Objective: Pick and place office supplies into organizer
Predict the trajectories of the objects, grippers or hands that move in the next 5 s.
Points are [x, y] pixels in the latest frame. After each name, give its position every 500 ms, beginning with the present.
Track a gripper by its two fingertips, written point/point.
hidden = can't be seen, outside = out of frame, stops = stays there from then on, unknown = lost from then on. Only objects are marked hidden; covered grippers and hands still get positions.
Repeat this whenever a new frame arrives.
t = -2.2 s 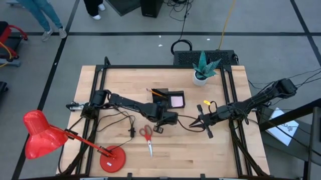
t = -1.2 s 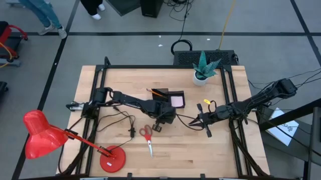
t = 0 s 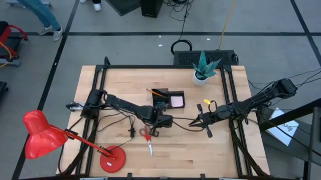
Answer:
robot's left gripper: [162, 121]/[161, 122] [163, 118]/[161, 124] [161, 118]/[158, 123] [161, 118]/[159, 122] [169, 123]/[167, 128] [163, 121]/[161, 126] [162, 120]/[160, 125] [162, 121]/[160, 126] [162, 119]/[159, 124] stops
robot's right gripper: [189, 127]/[189, 126] [190, 127]/[189, 127] [189, 126]/[189, 125] [188, 124]/[188, 123] [186, 124]/[186, 123] [189, 120]/[189, 119] [196, 114]/[196, 114] [198, 111]/[198, 111] stops

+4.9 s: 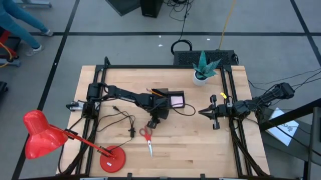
robot's left gripper: [162, 118]/[160, 122] [161, 118]/[159, 122] [161, 119]/[160, 121] [162, 118]/[162, 120] [162, 105]/[162, 107] [160, 102]/[160, 105] [160, 100]/[160, 104] [159, 98]/[159, 104] [160, 102]/[160, 106] stops

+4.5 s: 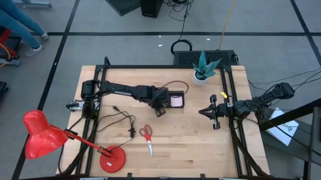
robot's left gripper: [159, 103]/[161, 106] [159, 102]/[161, 105] [158, 99]/[161, 104] [157, 99]/[160, 103] [158, 101]/[160, 104] [156, 99]/[159, 104] [156, 95]/[159, 98] [159, 77]/[159, 77] [160, 76]/[160, 76] [160, 81]/[161, 81] [164, 77]/[165, 79]

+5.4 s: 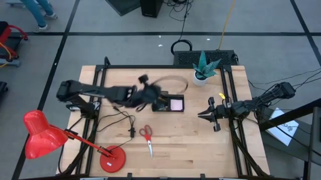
robot's left gripper: [161, 86]/[162, 87] [153, 118]/[153, 119] [147, 133]/[147, 134] [146, 131]/[145, 131] [142, 123]/[142, 123] [138, 121]/[138, 121] [138, 122]/[138, 123] [143, 123]/[143, 124] stops
robot's right gripper: [198, 116]/[198, 115] [195, 120]/[195, 119] [193, 123]/[193, 121] [194, 125]/[194, 123] [192, 124]/[192, 123] [175, 133]/[174, 127] [158, 144]/[157, 138] [150, 148]/[149, 143] [146, 152]/[145, 147] [146, 149]/[146, 147] [150, 148]/[150, 147]

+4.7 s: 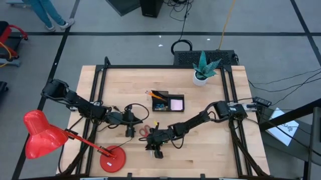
red-handled scissors: [147, 138] [150, 138] [152, 138] [154, 138] [154, 138] [152, 138] [151, 137] [151, 137] [148, 136] [148, 139] [149, 140]
robot's right gripper: [146, 150]/[146, 148] [155, 148]/[155, 147] [165, 142]/[165, 142] [160, 140]/[160, 140] [160, 145]/[160, 144] [154, 145]/[154, 144] [151, 139]/[151, 132] [152, 140]/[152, 131] [153, 139]/[153, 135] [150, 140]/[150, 137] [151, 138]/[151, 138]

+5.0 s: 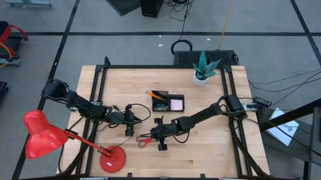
red-handled scissors: [149, 140] [148, 140] [147, 140] [148, 140] [154, 136] [160, 133] [163, 132] [163, 130] stops
robot's right gripper: [151, 138]/[151, 138] [146, 145]/[146, 140] [151, 143]/[150, 139] [157, 140]/[157, 137] [160, 138]/[160, 135] [175, 131]/[175, 129] [169, 134]/[169, 131] [169, 134]/[169, 133] [167, 131]/[167, 130] [163, 124]/[163, 122] [163, 125]/[164, 122]

